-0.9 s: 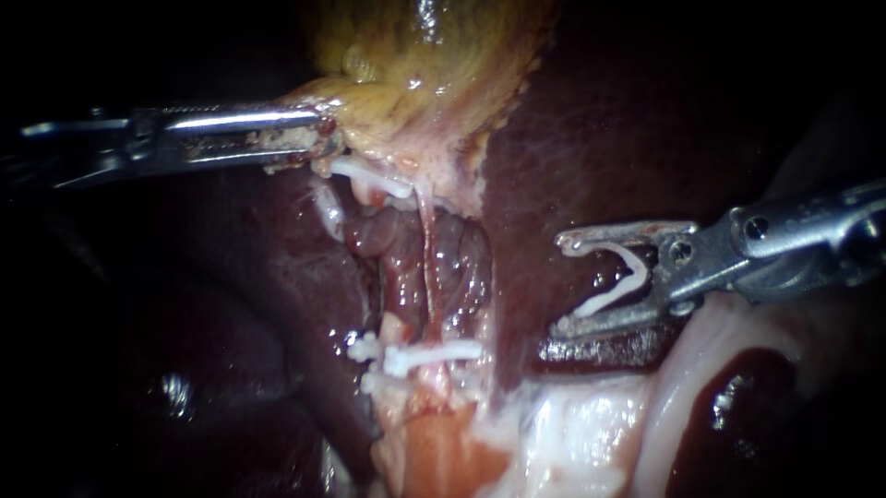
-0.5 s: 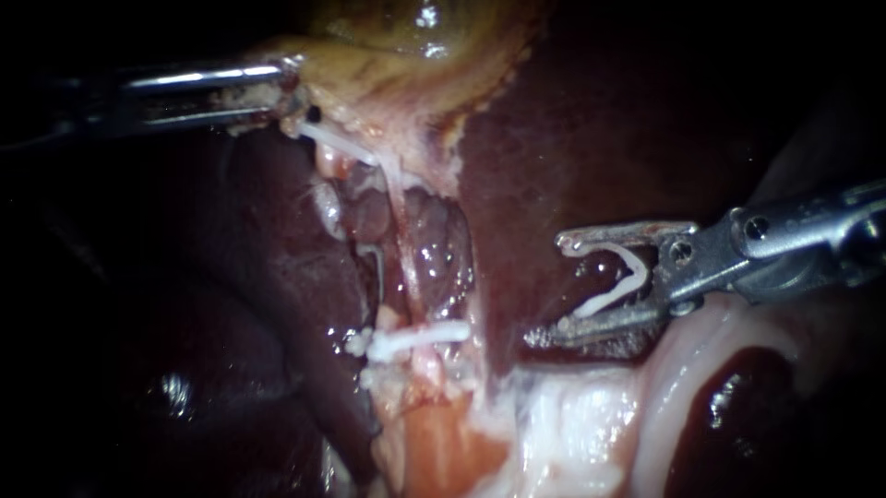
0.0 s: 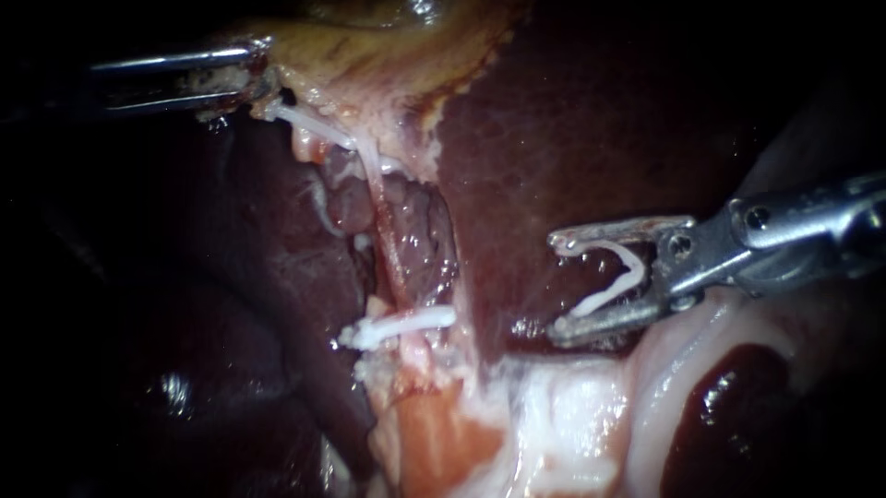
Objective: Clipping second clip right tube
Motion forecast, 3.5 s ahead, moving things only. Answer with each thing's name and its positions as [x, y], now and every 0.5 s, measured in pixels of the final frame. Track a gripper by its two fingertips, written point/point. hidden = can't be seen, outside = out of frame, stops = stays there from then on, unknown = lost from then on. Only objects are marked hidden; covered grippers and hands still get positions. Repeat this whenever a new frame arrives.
white surgical clip: [606, 273] [526, 273] [478, 300] [429, 328] [401, 347] stops
left gripper: [267, 54]/[273, 87] [273, 58]/[278, 90] [274, 60]/[280, 92] [276, 61]/[281, 93] [278, 63]/[283, 95] stops
right gripper: [551, 239]/[550, 333] [471, 245]/[468, 333] [420, 275]/[419, 361] [368, 304]/[371, 389] [337, 327]/[343, 410] [338, 338]/[345, 412] [339, 346]/[345, 393] [338, 350]/[343, 375]

